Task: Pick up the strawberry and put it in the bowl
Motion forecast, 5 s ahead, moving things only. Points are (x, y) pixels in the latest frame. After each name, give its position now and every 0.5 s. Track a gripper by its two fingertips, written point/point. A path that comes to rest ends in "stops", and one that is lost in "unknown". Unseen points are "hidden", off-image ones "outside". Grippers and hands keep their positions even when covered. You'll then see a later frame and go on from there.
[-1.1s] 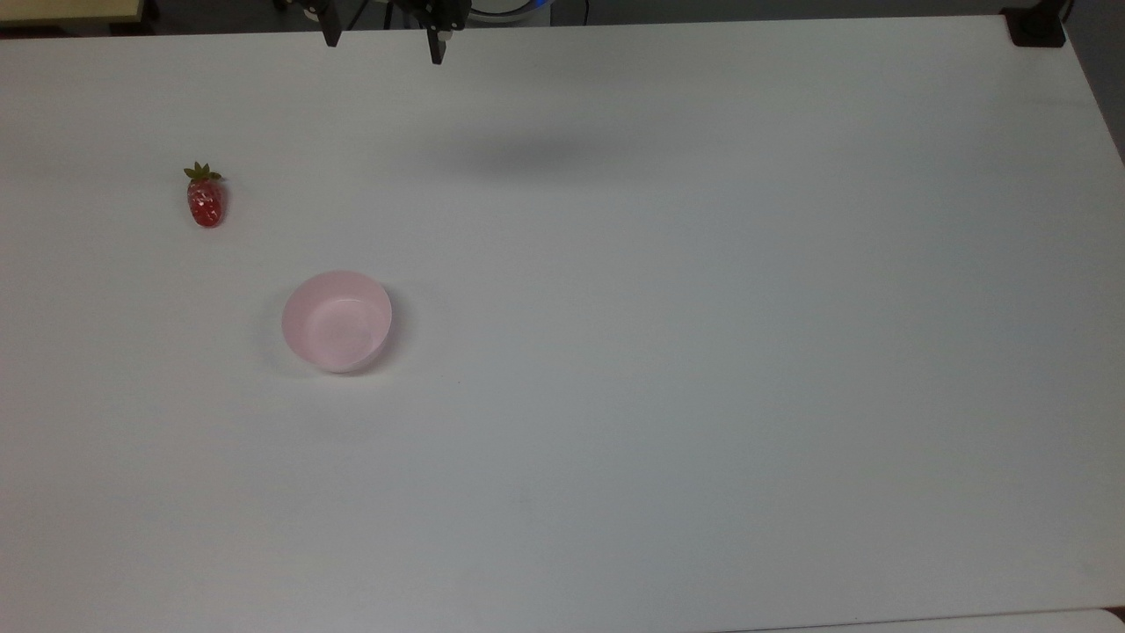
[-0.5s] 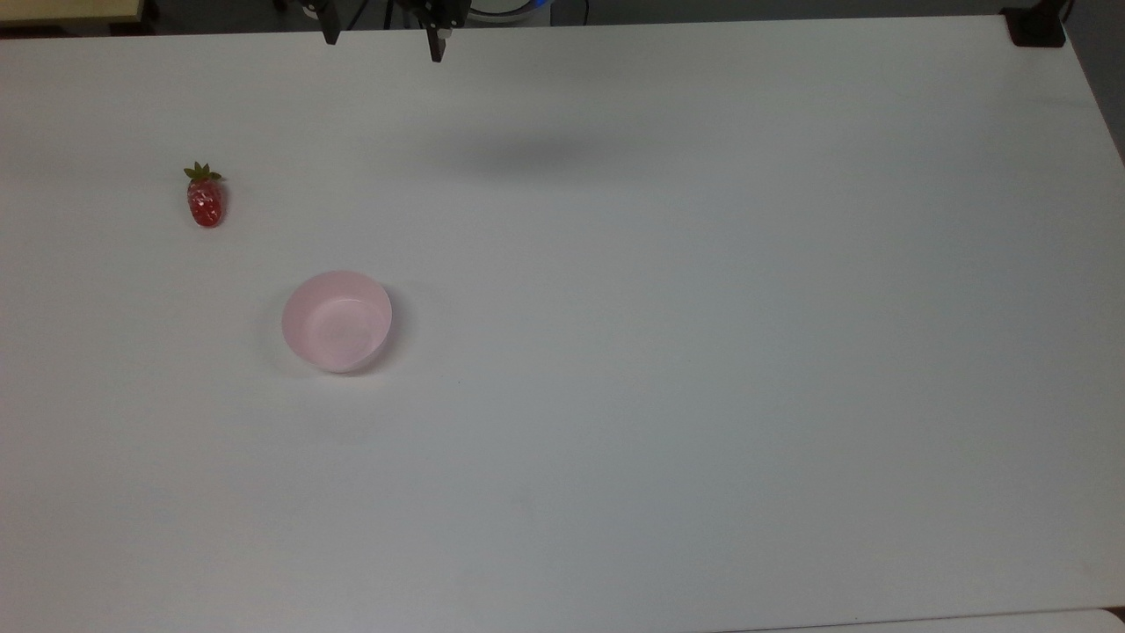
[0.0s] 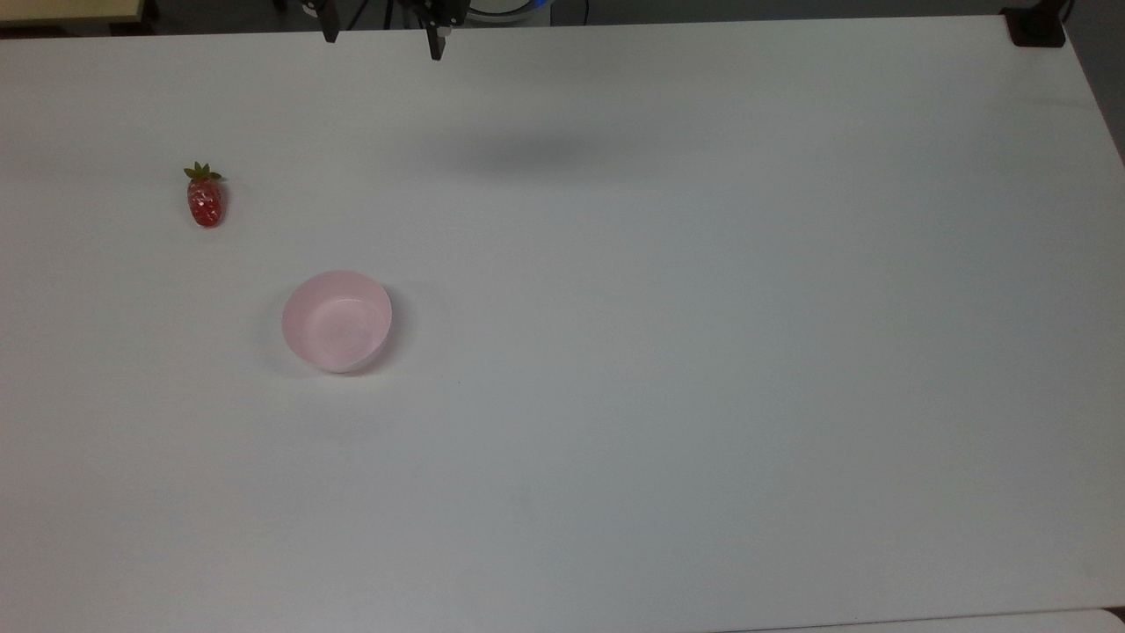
red strawberry: (206, 195) (206, 195) (206, 195) (206, 195) (206, 195) (205, 196) (198, 204) (254, 256) (333, 322) (365, 334) (360, 332)
gripper: (338, 39)/(432, 52) (326, 29)/(421, 39) (194, 33)/(289, 46) (149, 126)/(230, 143) (172, 195)/(245, 206) (187, 208)/(235, 214) (191, 216)/(224, 220) (254, 256)/(289, 259) (322, 329)/(356, 334) (284, 318)/(365, 330) (282, 109)/(373, 129)

